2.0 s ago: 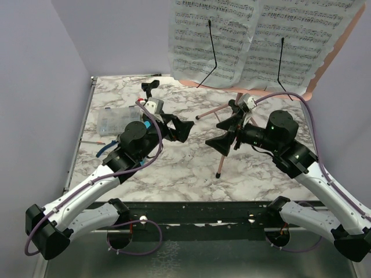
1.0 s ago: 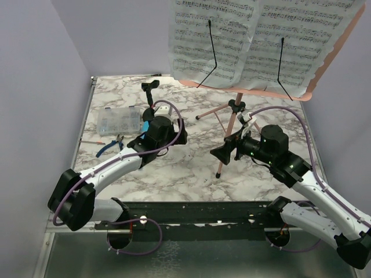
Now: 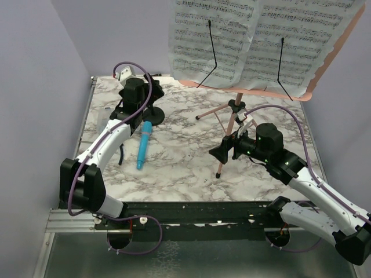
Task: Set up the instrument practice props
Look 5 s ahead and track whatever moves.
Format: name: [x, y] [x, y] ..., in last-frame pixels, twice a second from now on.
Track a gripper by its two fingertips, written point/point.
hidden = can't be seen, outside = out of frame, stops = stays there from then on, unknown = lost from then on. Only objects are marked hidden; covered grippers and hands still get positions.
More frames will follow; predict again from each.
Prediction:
black microphone stand: [152, 105] [153, 105] [154, 104] [154, 104] [157, 107] [164, 118] [179, 137] [185, 151] [186, 163] [188, 169] [187, 175]
robot's left gripper: [143, 97]/[159, 87] [136, 93]/[152, 82] [145, 90]/[154, 82] [149, 88]/[154, 82] [152, 92]/[157, 87] [157, 101]/[162, 97] [173, 118]/[178, 115] [184, 136]/[190, 133] [184, 148]/[190, 147] [186, 154]/[191, 154] [186, 161]/[191, 162]

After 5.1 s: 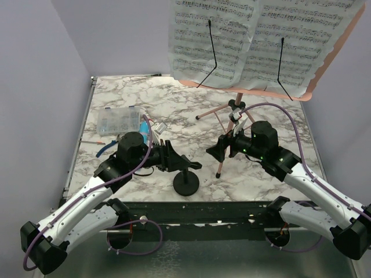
blue toy microphone: [142, 144] [142, 144] [142, 144] [142, 144] [142, 144] [143, 144] [147, 144] [148, 132] [149, 118] [159, 115] [183, 125]
robot's left gripper: [185, 163]/[190, 164] [181, 158]/[192, 164] [167, 137]/[185, 136] [167, 132]/[186, 132] [139, 137]/[157, 133] [133, 149]/[149, 144] [143, 148]/[152, 146] [151, 143]/[156, 142] [150, 122]/[156, 121] [160, 117]/[164, 120] [181, 132]/[183, 136]
robot's right gripper: [207, 150]/[219, 138] [207, 150]/[220, 138] [208, 149]/[221, 137] [209, 148]/[222, 137] [209, 148]/[222, 137] [208, 149]/[221, 138] [208, 149]/[221, 137] [207, 147]/[220, 136] [207, 144]/[220, 132] [206, 140]/[217, 127] [207, 136]/[216, 121]

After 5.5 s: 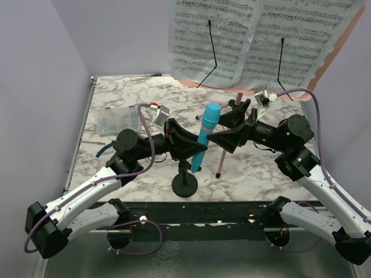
black microphone stand: [185, 178] [185, 178] [185, 178] [185, 178] [185, 178] [185, 178] [189, 173] [193, 167] [195, 163] stops
blue toy microphone: [206, 136] [212, 136] [214, 137] [216, 137] [219, 138] [221, 138] [221, 137] [221, 137] [222, 137] [230, 139] [229, 139]
robot's left gripper: [206, 141]/[207, 146] [214, 143]/[215, 148] [214, 137]/[217, 147] [203, 127]/[212, 147] [188, 142]/[195, 167] [191, 158]/[191, 181] [196, 156]/[195, 171] [202, 145]/[203, 158] [199, 135]/[203, 160] [200, 138]/[201, 162] [201, 136]/[200, 157]
robot's right gripper: [208, 135]/[212, 119] [205, 135]/[206, 125] [206, 134]/[206, 128] [207, 134]/[209, 128] [211, 134]/[214, 127] [212, 136]/[215, 129] [212, 136]/[215, 129] [212, 135]/[215, 128] [212, 135]/[215, 128] [222, 138]/[227, 131] [220, 137]/[225, 130]

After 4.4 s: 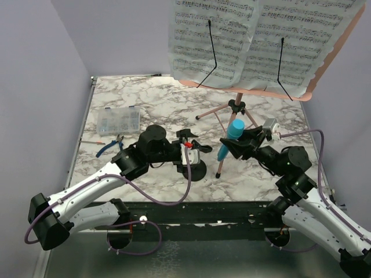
blue toy microphone: [231, 138] [230, 139] [227, 137] [219, 137] [214, 137] stops
robot's left gripper: [199, 139]/[200, 163] [201, 134]/[201, 156] [201, 138]/[200, 158] [201, 143]/[200, 150] [201, 143]/[201, 150] [202, 138]/[201, 156] [203, 137]/[201, 160] [201, 132]/[201, 156] [187, 127]/[193, 151] [162, 113]/[181, 129] [138, 111]/[159, 114]
robot's right gripper: [222, 136]/[227, 130] [221, 138]/[226, 131] [218, 137]/[222, 130] [209, 137]/[213, 130] [206, 138]/[210, 131] [205, 139]/[209, 132] [202, 147]/[210, 129] [204, 149]/[214, 130] [221, 148]/[234, 131] [224, 144]/[241, 131] [229, 137]/[248, 129]

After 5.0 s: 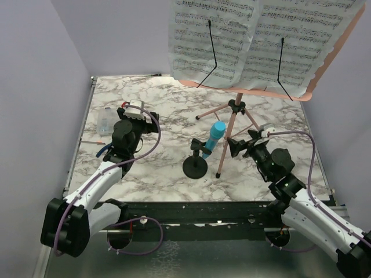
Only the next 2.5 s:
robot's left gripper: [137, 111]/[158, 114] [123, 123]/[143, 120] [118, 129]/[138, 125] [117, 135]/[136, 132] [117, 132]/[136, 129] [116, 131]/[136, 128]
robot's right gripper: [229, 136]/[248, 129] [258, 128]/[277, 131] [266, 128]/[286, 134] [265, 126]/[284, 131] [262, 125]/[281, 129] [262, 125]/[282, 129]

